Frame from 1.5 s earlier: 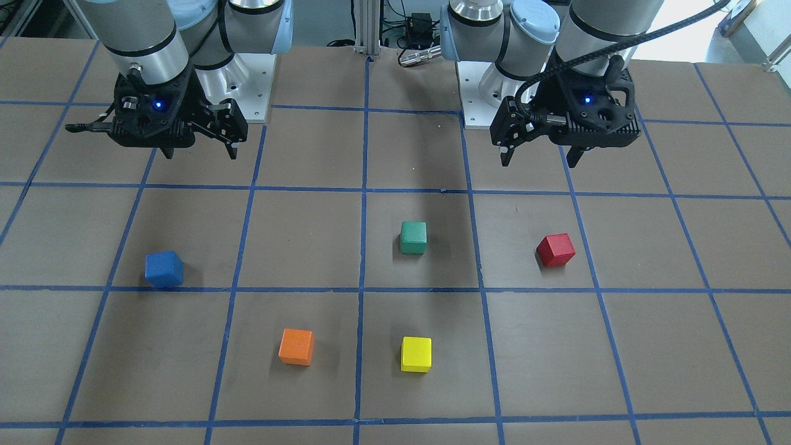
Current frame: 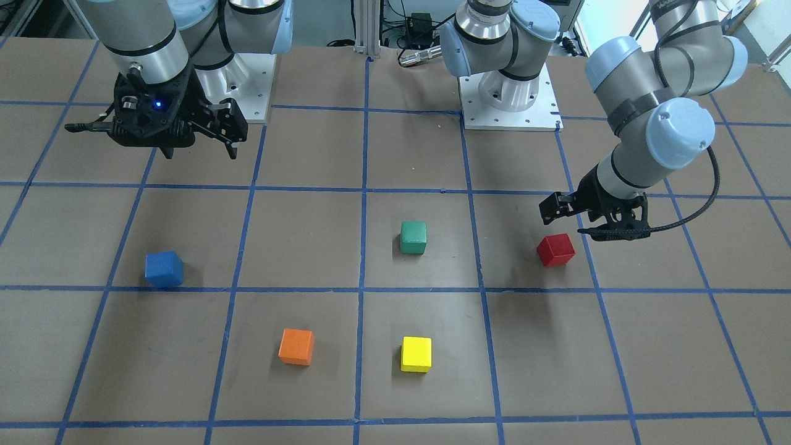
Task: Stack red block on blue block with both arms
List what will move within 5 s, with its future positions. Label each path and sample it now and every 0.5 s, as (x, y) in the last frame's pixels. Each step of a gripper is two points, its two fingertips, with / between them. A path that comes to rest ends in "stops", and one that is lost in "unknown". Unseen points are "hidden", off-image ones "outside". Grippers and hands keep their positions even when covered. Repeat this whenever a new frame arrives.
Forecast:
red block: (555, 250) (557, 251) (558, 252) (520, 259) (472, 267) (419, 276) (365, 285) (362, 287) stops
robot's left gripper: (587, 218)/(546, 221) (580, 236)/(542, 239) (574, 247)/(546, 249) (558, 258)/(534, 258) (491, 263)/(465, 263) (416, 267)/(389, 268) (379, 278)/(353, 278) (392, 286)/(347, 286) (461, 272)/(406, 270) (555, 196)/(494, 190) (577, 149)/(515, 143)
robot's right gripper: (233, 155)/(174, 155) (233, 155)/(174, 155) (233, 156)/(174, 155) (233, 156)/(174, 155) (233, 156)/(174, 155) (232, 156)/(174, 156) (232, 156)/(174, 156) (231, 156)/(173, 157) (232, 161)/(174, 162) (237, 183)/(181, 184) (252, 221)/(195, 223)

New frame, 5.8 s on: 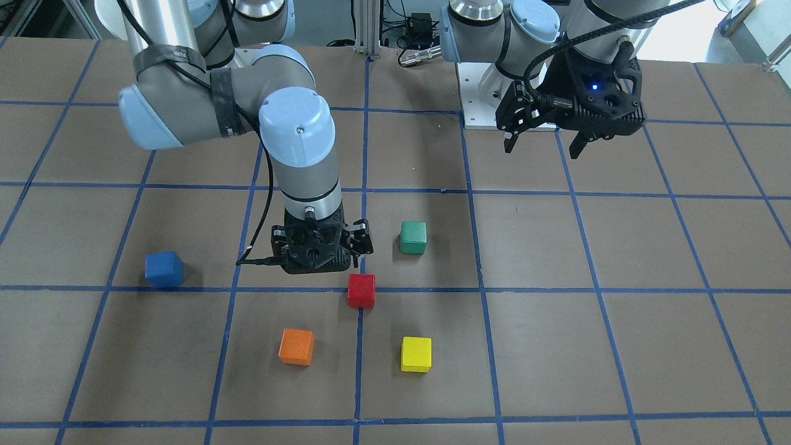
red block: (361, 290) (361, 290) (361, 290) (359, 290) (357, 290) (297, 280) (214, 265) (188, 257) (162, 248) (154, 249) (153, 252)
robot's right gripper: (351, 262)/(300, 265) (377, 276)/(330, 280) (383, 281)/(339, 285) (384, 284)/(345, 288) (378, 290)/(351, 292) (328, 284)/(298, 284) (221, 255)/(188, 255) (180, 240)/(149, 241) (177, 240)/(147, 243) (169, 242)/(140, 246) (171, 247)/(141, 251)

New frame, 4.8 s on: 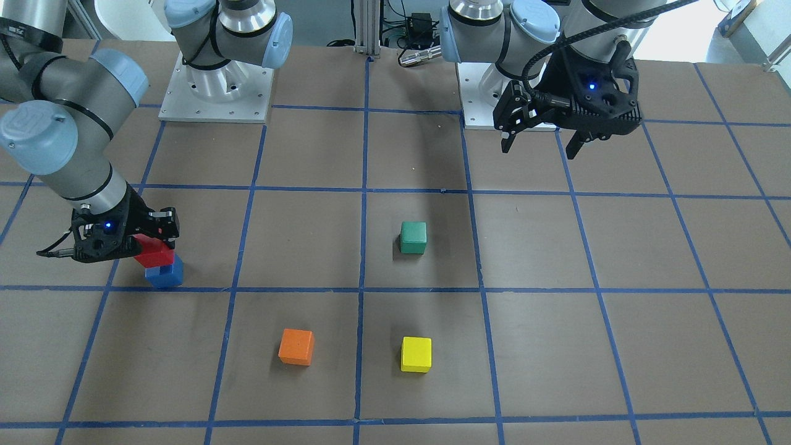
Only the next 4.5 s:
robot's right gripper: (171, 245)/(142, 249) (170, 250)/(141, 255) (170, 252)/(141, 256) (169, 252)/(140, 256) (174, 247)/(125, 253) (154, 208)/(98, 212) (193, 176)/(132, 177) (237, 162)/(178, 167) (234, 154)/(174, 158) (231, 147)/(170, 149)

